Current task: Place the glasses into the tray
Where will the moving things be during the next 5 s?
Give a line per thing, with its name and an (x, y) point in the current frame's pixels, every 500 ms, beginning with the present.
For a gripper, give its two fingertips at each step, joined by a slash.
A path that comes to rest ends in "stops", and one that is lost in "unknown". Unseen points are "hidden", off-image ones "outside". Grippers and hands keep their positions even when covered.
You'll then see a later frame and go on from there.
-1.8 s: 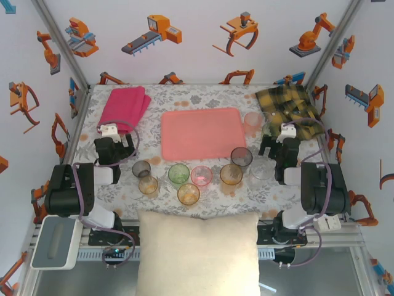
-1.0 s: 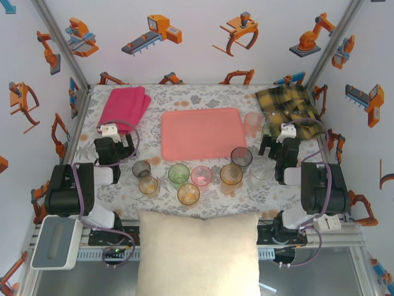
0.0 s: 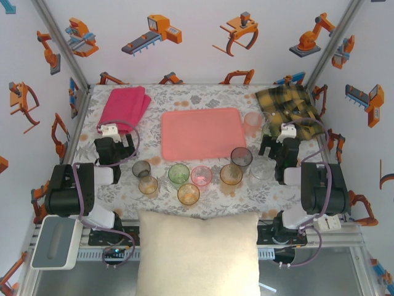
robot's left gripper: (112, 139)/(132, 137) (112, 136)/(133, 134) (101, 117)/(124, 115) (107, 111)/(130, 116) (113, 135)/(133, 143) (114, 136)/(135, 140) (115, 137)/(135, 142) stops
robot's right gripper: (266, 137)/(287, 140) (272, 134)/(294, 139) (282, 119)/(305, 127) (273, 126)/(289, 134) (277, 144)/(289, 150) (254, 144)/(266, 146) (250, 141)/(261, 141) (247, 142)/(257, 142) (247, 144)/(255, 143) (249, 142)/(254, 142) (250, 142)/(252, 141)

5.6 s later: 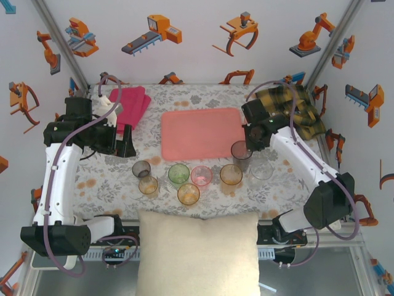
tall grey glass: (241, 155) (241, 144) (232, 122) (231, 109) stops
robot's right gripper: (252, 139)/(252, 139) (253, 129)/(253, 129) (244, 103)/(244, 103) (243, 91)/(243, 91) (245, 92)/(245, 92) (246, 93)/(246, 93) (245, 93)/(245, 93) (242, 93)/(248, 93) (248, 84)/(256, 85) (244, 139)/(253, 137) (233, 154)/(241, 153)

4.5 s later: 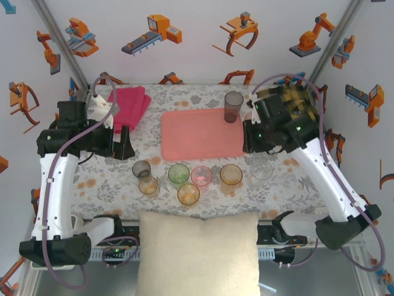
tall amber glass: (230, 178) (230, 178) (230, 178) (230, 178) (228, 176) (228, 172) (229, 161) (235, 140) (236, 126) (233, 121) (232, 119)
robot's right gripper: (244, 137)/(253, 136) (233, 154)/(242, 153) (231, 157)/(240, 155) (232, 160)/(239, 159) (235, 159)/(236, 159) (237, 157)/(237, 157) (238, 145)/(238, 145) (247, 124)/(247, 124) (248, 112)/(248, 112) (242, 105)/(242, 105) (244, 105)/(244, 105)

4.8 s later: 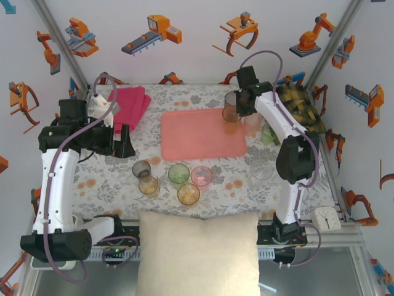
robot's right gripper: (243, 105)/(243, 105) (246, 104)/(246, 104) (246, 106)/(246, 106) (243, 107)/(246, 107) (242, 109)/(248, 109) (248, 98)/(256, 98) (273, 139)/(282, 141) (274, 161)/(283, 164) (272, 166)/(281, 169) (270, 163)/(278, 165) (271, 162)/(274, 163)

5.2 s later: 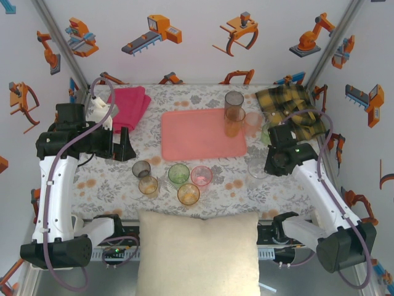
tall clear glass: (257, 173) (257, 172) (255, 166) (252, 155) (249, 144) (242, 138) (239, 136) stops
robot's right gripper: (272, 162)/(273, 162) (272, 160)/(273, 161) (272, 160)/(272, 160) (273, 152)/(273, 152) (266, 131)/(266, 131) (257, 124)/(257, 124) (254, 123)/(254, 123) (251, 126)/(251, 126) (250, 125)/(253, 126) (249, 120)/(255, 121) (258, 115)/(266, 116)

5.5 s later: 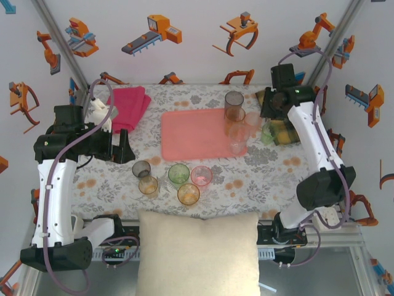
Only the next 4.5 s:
tall pink glass: (252, 124) (252, 124) (252, 124) (252, 124) (253, 124) (253, 124) (253, 122) (256, 119) (261, 109) (267, 98)
robot's right gripper: (267, 106)/(275, 107) (263, 106)/(270, 107) (263, 109)/(269, 110) (262, 111)/(267, 112) (263, 112)/(267, 113) (265, 113)/(265, 113) (265, 113)/(265, 113) (268, 109)/(268, 109) (276, 97)/(276, 97) (280, 85)/(280, 85)

